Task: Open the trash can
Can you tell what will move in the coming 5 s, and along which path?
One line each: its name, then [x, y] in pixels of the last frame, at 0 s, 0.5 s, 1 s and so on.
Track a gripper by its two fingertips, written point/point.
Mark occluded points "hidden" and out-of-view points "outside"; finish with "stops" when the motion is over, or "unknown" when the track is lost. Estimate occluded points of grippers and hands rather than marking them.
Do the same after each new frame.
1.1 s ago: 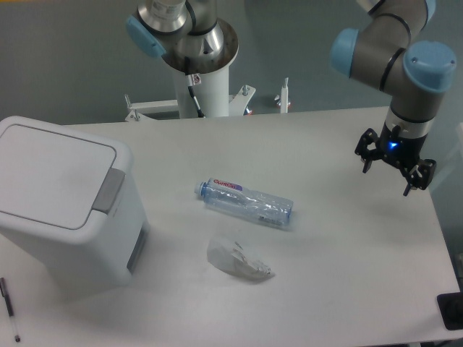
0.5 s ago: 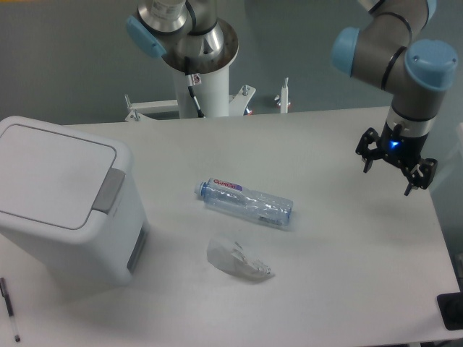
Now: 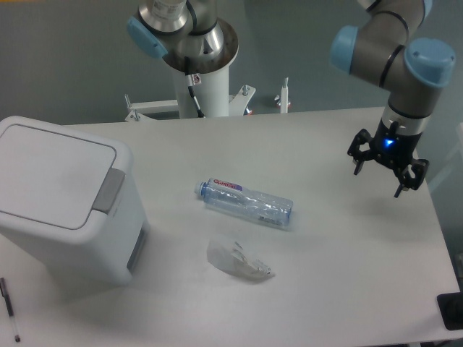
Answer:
white trash can lid: [51, 176] [51, 176] [51, 176] [51, 176] [51, 176] [51, 176] [51, 176] [51, 176] [51, 176] [33, 160] [7, 139]
gripper: [397, 197]/[358, 176] [373, 202]/[332, 186] [338, 226]/[292, 219] [274, 218]/[220, 205] [198, 200]/[143, 173] [161, 205]/[110, 178] [155, 213]/[105, 185] [156, 217]/[107, 190] [159, 221]/[110, 195] stops

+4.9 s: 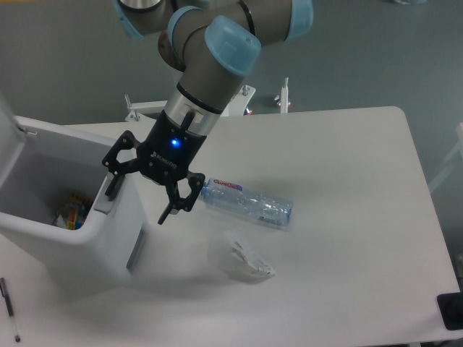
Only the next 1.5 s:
gripper: [159, 222]/[111, 195] [159, 222]/[111, 195] [161, 222]/[112, 195] [216, 229]/[163, 204]

